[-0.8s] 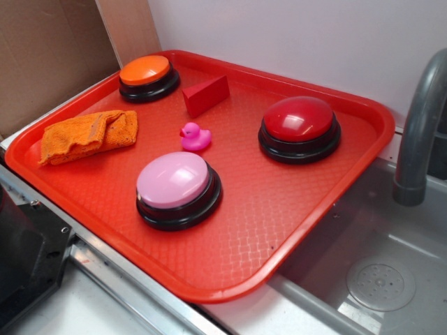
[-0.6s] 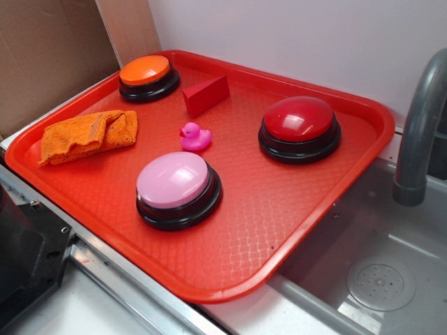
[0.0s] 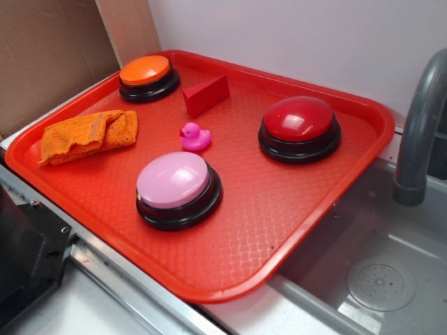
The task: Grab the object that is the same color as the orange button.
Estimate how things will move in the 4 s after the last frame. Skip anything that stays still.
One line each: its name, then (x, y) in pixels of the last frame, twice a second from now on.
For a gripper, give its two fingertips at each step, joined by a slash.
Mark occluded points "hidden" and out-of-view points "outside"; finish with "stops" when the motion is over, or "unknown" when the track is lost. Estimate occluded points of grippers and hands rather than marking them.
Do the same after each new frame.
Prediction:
orange cloth: (89, 136) (89, 136) (89, 136) (89, 136) (89, 136) (88, 138) (86, 138) (92, 87) (96, 56)
robot's right gripper: outside outside (65, 10)/(67, 28) (75, 70)/(77, 90) (66, 107)/(68, 127) (79, 127)/(82, 151) (85, 138)/(87, 153) (80, 92)/(84, 99) outside

